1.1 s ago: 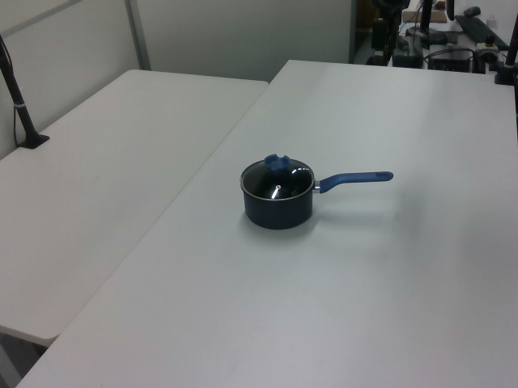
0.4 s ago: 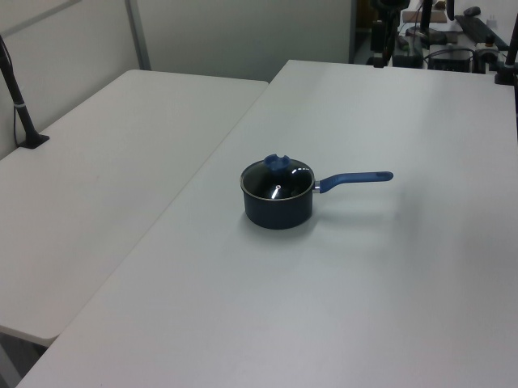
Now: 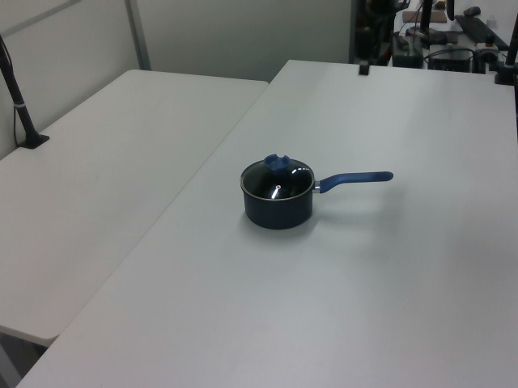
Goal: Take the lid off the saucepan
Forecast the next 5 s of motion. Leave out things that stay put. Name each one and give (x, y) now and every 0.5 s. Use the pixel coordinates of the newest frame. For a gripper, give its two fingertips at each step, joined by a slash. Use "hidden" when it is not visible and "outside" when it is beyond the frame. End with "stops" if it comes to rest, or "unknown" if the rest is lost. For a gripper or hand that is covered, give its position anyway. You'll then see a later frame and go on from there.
glass lid with blue knob: (278, 177) (278, 177) (278, 177) (278, 177) (275, 176) (277, 165) (321, 148) (361, 149) (364, 171) stops
gripper: (374, 59)/(365, 75) (317, 103)/(310, 121) (287, 144)/(278, 163) (279, 159)/(269, 178) (274, 161)/(267, 173) (272, 152)/(265, 164) (319, 115)/(314, 127) (363, 140)/(360, 152) (364, 152)/(360, 167) (374, 105)/(367, 122) (384, 67)/(374, 84)

